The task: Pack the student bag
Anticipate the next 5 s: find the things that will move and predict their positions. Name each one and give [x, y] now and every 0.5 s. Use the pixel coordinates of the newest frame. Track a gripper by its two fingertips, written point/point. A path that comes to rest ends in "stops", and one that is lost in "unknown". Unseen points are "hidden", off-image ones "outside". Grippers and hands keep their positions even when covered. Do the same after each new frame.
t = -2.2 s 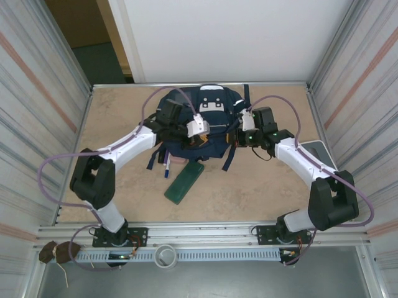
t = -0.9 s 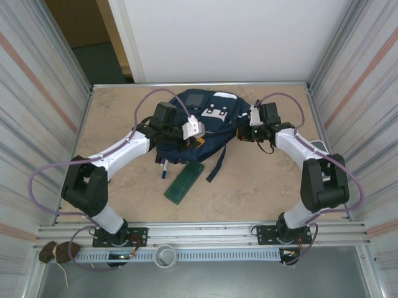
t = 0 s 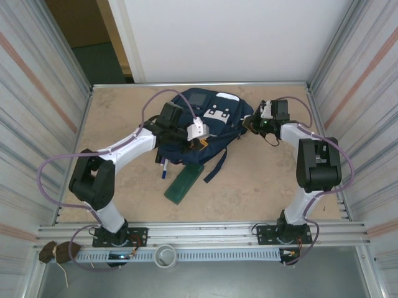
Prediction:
navy blue backpack: [204, 126] [226, 116] [224, 115] stops
robot's left gripper: [207, 144]/[207, 145] [206, 124]/[206, 125] [177, 117]/[186, 124] [206, 124]/[215, 129] [215, 137]/[221, 141] [224, 135]/[231, 139] [227, 138]/[229, 139] [227, 136]/[227, 136] [224, 136]/[225, 136] [212, 130]/[212, 130] [213, 127]/[213, 127]
robot's right gripper: [243, 123]/[244, 124] [256, 129]/[256, 129] [233, 140]/[239, 143] [233, 140]/[235, 140] [232, 149]/[233, 150] [232, 149]/[233, 150] [232, 150]/[233, 151] [233, 150]/[234, 151] [234, 151]/[235, 151] [237, 152]/[238, 152] [232, 136]/[239, 141]

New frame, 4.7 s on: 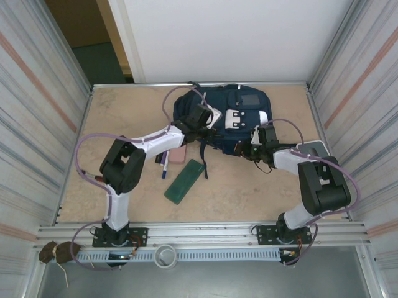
robot's left gripper: [211, 130]/[212, 130] [213, 127]/[214, 128] [213, 128]/[214, 128] [208, 130]/[212, 132] [196, 136]/[202, 138] [198, 136]/[203, 139] [198, 137]/[203, 139] [198, 135]/[204, 138] [200, 131]/[209, 135] [202, 129]/[212, 134] [206, 128]/[210, 130]
robot's right gripper: [236, 149]/[238, 150] [232, 133]/[239, 140] [238, 134]/[238, 135] [238, 135]/[238, 135] [236, 133]/[237, 134] [217, 120]/[224, 122] [217, 124]/[224, 126] [222, 120]/[222, 120] [221, 114]/[221, 114] [220, 110]/[220, 110] [222, 108]/[222, 109]

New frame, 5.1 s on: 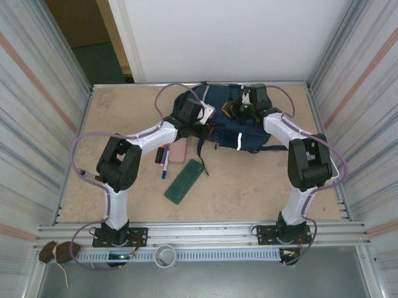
navy blue backpack: [224, 117] [226, 118] [226, 119] [228, 119] [232, 119] [237, 120] [237, 120] [235, 119] [234, 119] [238, 119] [241, 117]
robot's left gripper: [207, 128]/[210, 129] [208, 129]/[210, 131] [204, 130]/[205, 132] [198, 129]/[199, 130] [214, 131]/[215, 132] [218, 135]/[219, 136] [216, 136]/[218, 137] [201, 129]/[202, 130] [208, 134]/[210, 135] [214, 137]/[216, 139] [212, 136]/[214, 137]
robot's right gripper: [223, 108]/[223, 108] [225, 110]/[225, 110] [226, 111]/[226, 111] [225, 111]/[226, 111] [235, 114]/[244, 117] [228, 143]/[239, 145] [235, 142]/[239, 143] [252, 139]/[253, 139] [239, 133]/[248, 140] [244, 133]/[250, 140] [255, 131]/[255, 131]

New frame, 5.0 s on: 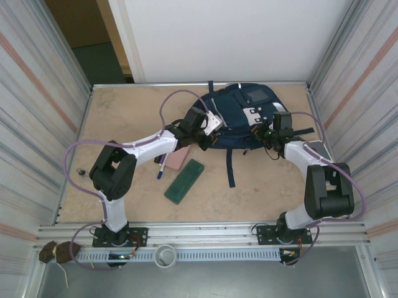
navy blue backpack: [241, 117] [241, 117] [241, 117] [241, 117] [241, 117] [243, 117] [247, 119] [250, 120] [251, 120] [248, 121] [241, 122]
robot's left gripper: [213, 136]/[214, 138] [209, 136]/[210, 137] [212, 141]/[213, 143] [213, 142]/[215, 143] [210, 141]/[211, 141] [212, 139]/[212, 139] [232, 140]/[232, 140] [232, 142]/[232, 142] [219, 139]/[219, 139] [217, 137]/[217, 137] [234, 147]/[235, 147]
robot's right gripper: [255, 131]/[255, 131] [255, 129]/[255, 129] [255, 132]/[255, 132] [255, 132]/[255, 132] [256, 131]/[256, 131] [256, 126]/[258, 127] [260, 133]/[268, 139] [244, 142]/[251, 150] [258, 146]/[258, 146] [260, 139]/[260, 139] [262, 137]/[269, 143]

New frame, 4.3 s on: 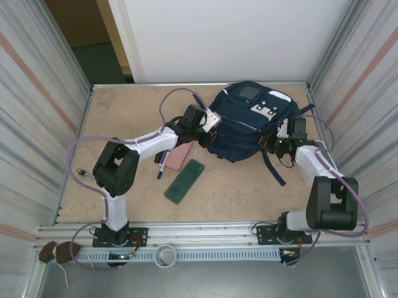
navy blue backpack: [251, 120] [244, 122] [237, 123] [232, 124] [235, 123] stops
robot's left gripper: [213, 135]/[213, 135] [230, 147]/[230, 147] [236, 147]/[236, 147] [225, 149]/[226, 149] [204, 141]/[204, 141] [212, 138]/[212, 138] [219, 142]/[219, 142] [220, 143]/[221, 144] [221, 144]/[222, 144] [213, 138]/[213, 138] [194, 128]/[202, 134]
robot's right gripper: [260, 142]/[260, 142] [262, 132]/[266, 135] [253, 145]/[263, 154] [258, 148]/[258, 148] [264, 146]/[264, 147] [269, 134]/[275, 140] [245, 139]/[258, 147] [248, 142]/[258, 152] [250, 142]/[255, 148] [258, 138]/[259, 139] [252, 130]/[252, 131]

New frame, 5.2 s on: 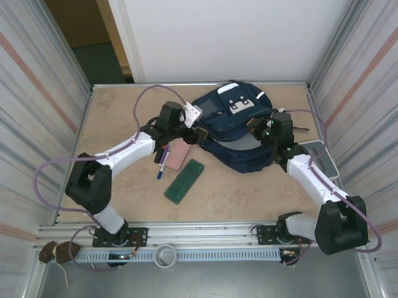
dark green flat case: [184, 182] [184, 182] [184, 182] [184, 182] [184, 182] [184, 182] [190, 182] [202, 183] [215, 176] [230, 161] [244, 145]
robot's left gripper: [195, 124]/[206, 133] [218, 123]/[228, 142] [218, 114]/[227, 130] [224, 117]/[230, 130] [223, 116]/[223, 117] [224, 114]/[224, 115] [223, 114]/[224, 115] [223, 114]/[224, 115] [223, 114]/[224, 115] [223, 114]/[224, 115] [225, 106]/[226, 107]
robot's right gripper: [250, 123]/[250, 123] [243, 114]/[243, 115] [244, 117]/[245, 117] [243, 118]/[244, 119] [232, 134]/[242, 138] [175, 180]/[187, 173] [159, 193]/[166, 185] [192, 193]/[201, 185] [200, 185]/[220, 177] [205, 185]/[219, 181] [235, 147]/[248, 151]

